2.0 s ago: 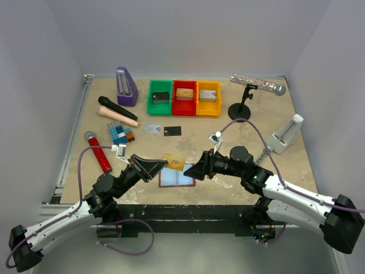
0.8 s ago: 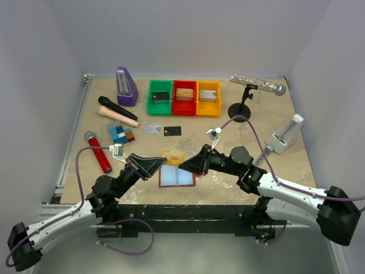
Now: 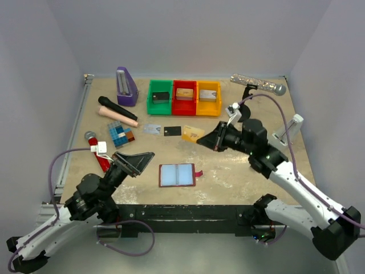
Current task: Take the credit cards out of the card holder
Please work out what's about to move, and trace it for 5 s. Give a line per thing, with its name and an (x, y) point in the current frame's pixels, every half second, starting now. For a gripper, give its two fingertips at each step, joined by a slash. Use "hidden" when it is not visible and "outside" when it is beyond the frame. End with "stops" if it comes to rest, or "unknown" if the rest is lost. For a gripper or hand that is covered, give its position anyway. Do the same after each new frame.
robot's left gripper: (150, 153)/(154, 152) (141, 164)/(149, 163) (137, 167)/(146, 168) (137, 168)/(146, 168) (137, 168)/(146, 168) (137, 167)/(146, 168) (137, 168)/(146, 168) (138, 168)/(146, 168) (143, 172)/(156, 170) (150, 176)/(163, 175) (155, 175)/(167, 174)
robot's right gripper: (198, 141)/(198, 141) (200, 136)/(200, 136) (198, 131)/(198, 131) (196, 129)/(196, 129) (196, 130)/(197, 131) (195, 130)/(199, 131) (199, 132)/(202, 133) (202, 133)/(208, 134) (194, 164)/(202, 162) (196, 170)/(202, 169) (201, 174)/(202, 174)

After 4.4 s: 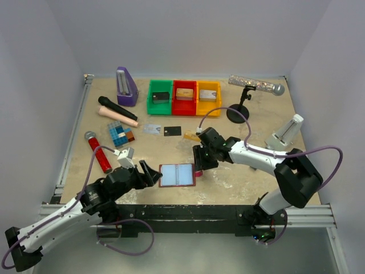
robot's left gripper: (149, 176)/(161, 174) (154, 175)/(166, 174) (158, 175)/(170, 174) (162, 176)/(173, 176) (160, 177)/(172, 177) (161, 177)/(172, 177) (168, 175)/(179, 175) (166, 175)/(177, 176) (155, 171)/(166, 170) (158, 169)/(159, 169) (160, 173)/(160, 173)
robot's right gripper: (195, 170)/(203, 168) (200, 174)/(203, 174) (201, 178)/(201, 178) (201, 178)/(201, 178) (199, 179)/(199, 178) (195, 177)/(195, 177) (194, 177)/(194, 177) (196, 178)/(197, 178) (201, 172)/(207, 171) (176, 170)/(183, 170) (172, 174)/(179, 175)

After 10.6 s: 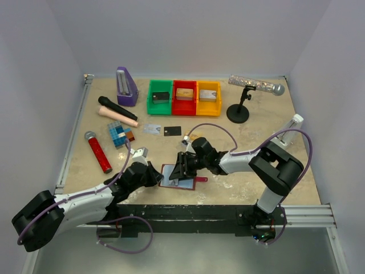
silver credit card: (173, 176) (173, 176) (173, 175) (174, 175) (176, 175) (178, 175) (181, 172) (185, 168) (185, 181) (188, 191) (185, 184)
robot's left gripper: (162, 176)/(163, 176) (162, 176)/(162, 176) (162, 176)/(162, 176) (162, 175)/(162, 175) (162, 175)/(162, 175) (160, 175)/(160, 175) (159, 176)/(159, 176) (160, 165)/(171, 167) (174, 173)/(176, 184) (178, 182)/(177, 186) (179, 186)/(179, 186)
robot's right gripper: (169, 179)/(174, 180) (171, 178)/(175, 179) (172, 178)/(174, 178) (173, 177)/(174, 177) (174, 177)/(175, 177) (178, 177)/(178, 177) (183, 178)/(183, 178) (189, 172)/(189, 172) (194, 193)/(194, 193) stops

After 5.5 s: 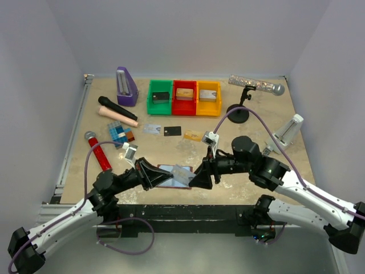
silver credit card: (182, 175) (179, 166) (176, 160) (175, 161) (175, 165) (174, 164) (171, 159) (148, 138) (151, 140) stops
robot's left gripper: (173, 174)/(173, 174) (165, 162)/(165, 162) (164, 161)/(164, 161) (166, 162)/(165, 165) (167, 165)/(167, 168) (167, 168)/(167, 168) (164, 157)/(164, 157) (144, 138)/(144, 138) (147, 138)/(147, 138) stops
robot's right gripper: (189, 183)/(193, 174) (182, 169)/(186, 163) (182, 163)/(183, 162) (183, 165)/(183, 165) (184, 167)/(184, 167) (183, 170)/(183, 170) (190, 168)/(196, 161) (196, 174)/(203, 169) (193, 177)/(201, 171) stops

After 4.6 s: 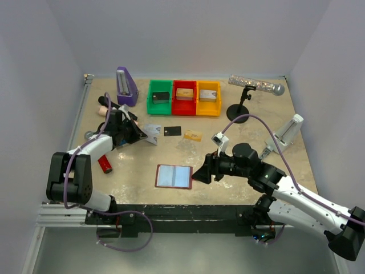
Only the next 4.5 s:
robot's left gripper: (146, 136)/(146, 136) (146, 137)/(147, 137) (144, 139)/(147, 137) (137, 136)/(142, 133) (138, 142)/(154, 138) (143, 164)/(156, 157) (152, 172)/(162, 166) (158, 179)/(170, 177) stops
robot's right gripper: (192, 176)/(200, 171) (191, 177)/(200, 172) (191, 177)/(200, 172) (193, 177)/(202, 172) (198, 178)/(210, 175) (194, 176)/(204, 175) (198, 179)/(200, 178) (198, 178)/(198, 178) stops

